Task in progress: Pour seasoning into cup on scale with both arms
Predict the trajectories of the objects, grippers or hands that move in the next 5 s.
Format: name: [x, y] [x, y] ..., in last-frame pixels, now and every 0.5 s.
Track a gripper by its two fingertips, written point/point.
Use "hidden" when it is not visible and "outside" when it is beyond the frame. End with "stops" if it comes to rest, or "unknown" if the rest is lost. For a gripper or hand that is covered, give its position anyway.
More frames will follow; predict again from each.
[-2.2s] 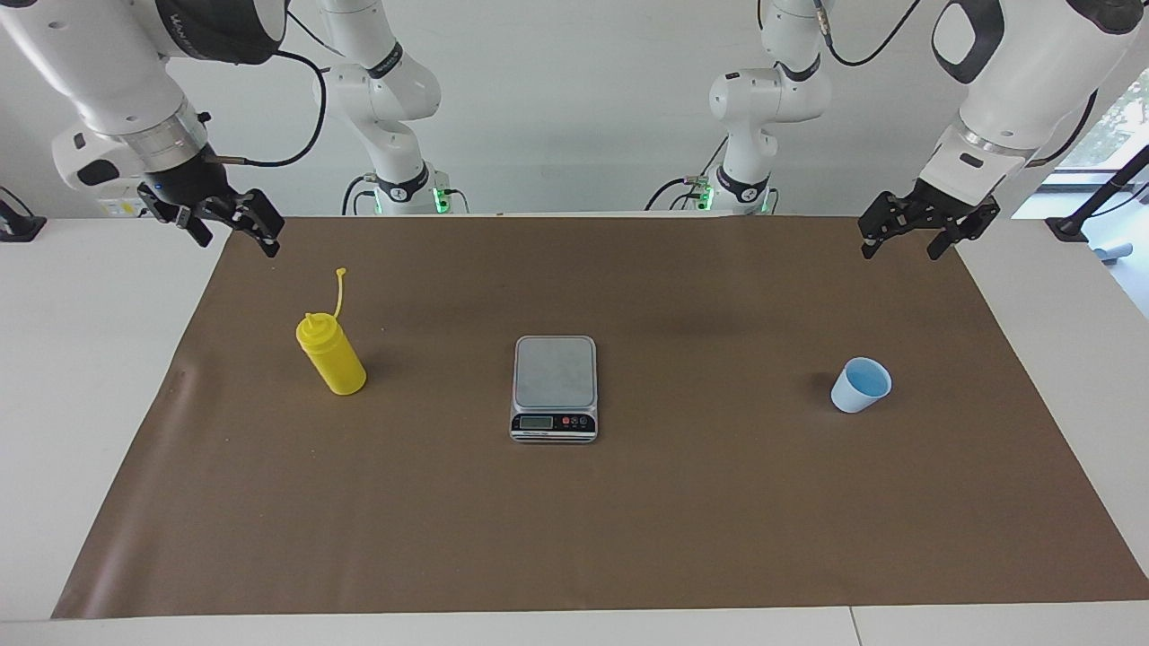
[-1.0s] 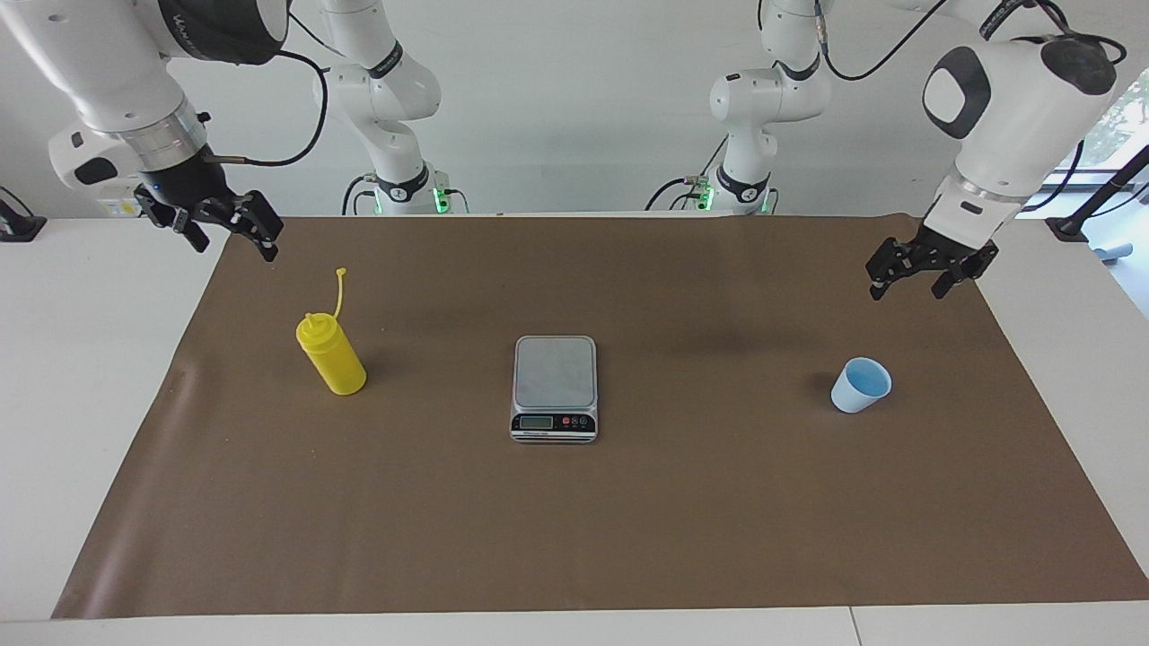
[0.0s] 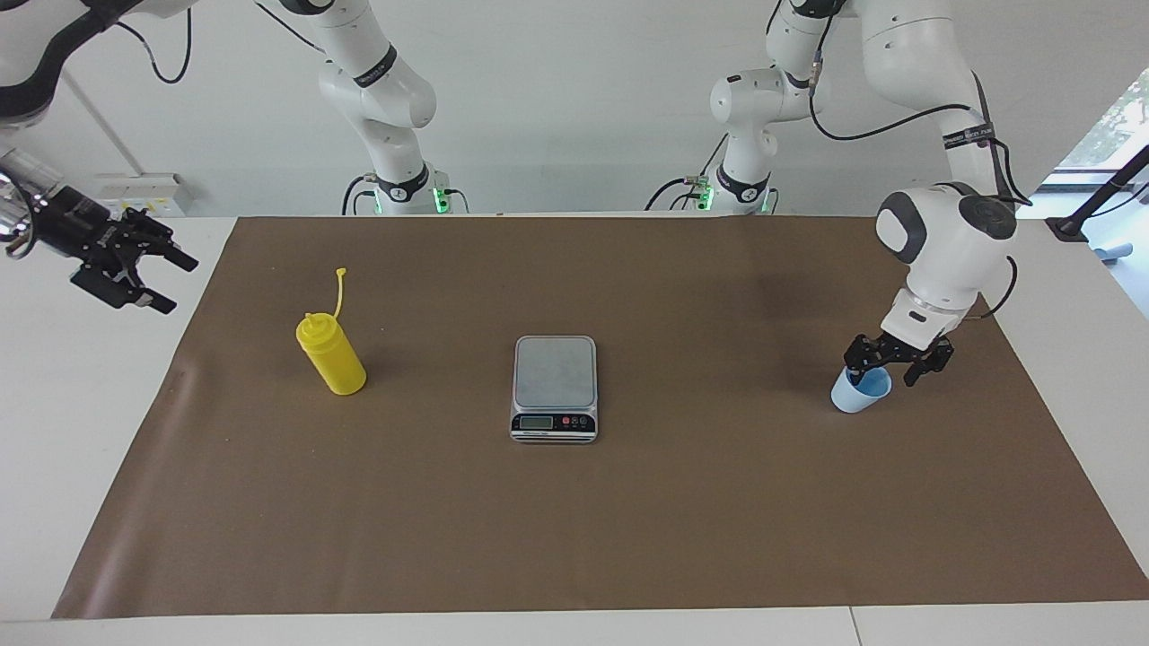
yellow squeeze bottle: [332, 353] [332, 353] [332, 353] [332, 353] [332, 353] [332, 353] [332, 355] [337, 357] [369, 362] [428, 360] [456, 354]
light blue cup: [860, 384] [860, 384] [836, 367] [692, 353] [602, 349] [566, 355] [557, 362] stops
robot's left gripper: [860, 381]/[910, 381] [881, 384]/[890, 384] [863, 367]/[865, 367] [713, 351]/[715, 351] [615, 338]/[617, 338] [574, 358]/[576, 357] [564, 358]/[591, 353] [617, 332]/[668, 322] [731, 328]/[783, 319] [813, 304]/[869, 299] [867, 267]/[925, 263]
robot's right gripper: [192, 269]/[171, 307] [204, 296]/[177, 344] [244, 326]/[227, 374] [291, 345]/[275, 388] [325, 349]/[309, 392] [338, 345]/[324, 387] [344, 348]/[329, 386] [349, 356]/[340, 381] [373, 361]/[363, 389] [423, 359]/[414, 388] [451, 350]/[450, 378]

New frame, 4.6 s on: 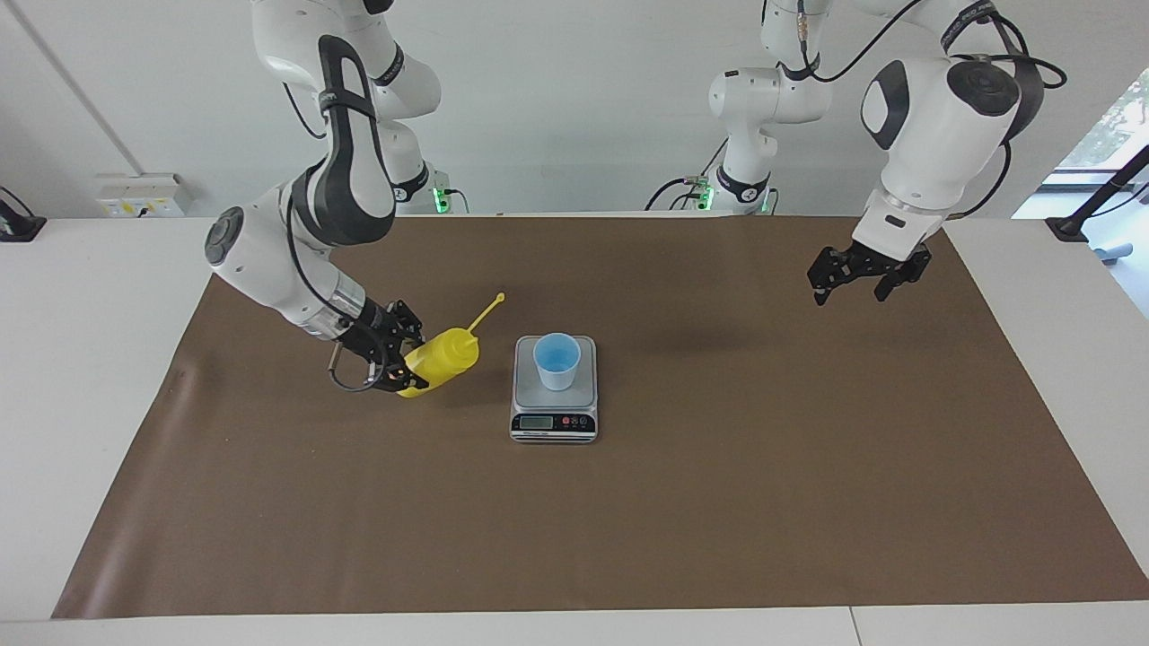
yellow squeeze bottle: [440, 359] [460, 353] [468, 357] [473, 367] [475, 370] [472, 365] [472, 358] [476, 357] [469, 362] [471, 361] [449, 345]
robot's left gripper: [824, 299]/[880, 294] [870, 261]/[929, 258] [871, 248]/[931, 245] [868, 247]/[927, 244] stops
robot's right gripper: [430, 357]/[423, 386] [452, 349]/[452, 377] [453, 351]/[455, 378] [461, 364]/[462, 394] [464, 361]/[467, 389] [452, 358]/[456, 387] [457, 345]/[462, 375] [454, 347]/[460, 377] [450, 351]/[452, 382] [450, 351]/[452, 382] [449, 337]/[447, 369]

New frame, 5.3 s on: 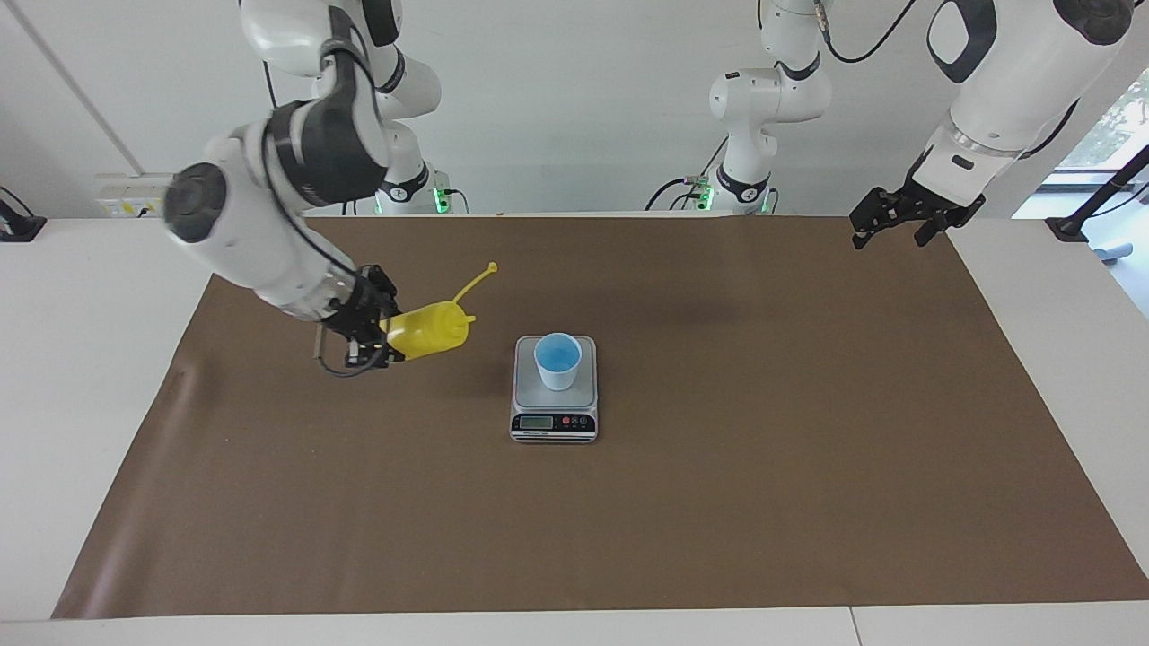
yellow squeeze bottle: [425, 330] [295, 325] [305, 332] [317, 340] stops
robot's right gripper: [403, 324]/[399, 357] [308, 321]/[293, 352] [318, 332]/[301, 356] [333, 343]/[317, 366] [334, 346]/[317, 368] [332, 336]/[305, 372] [287, 323]/[263, 357] [203, 282]/[189, 315] [205, 246]/[216, 271] [227, 236]/[272, 253] [236, 232]/[295, 243]

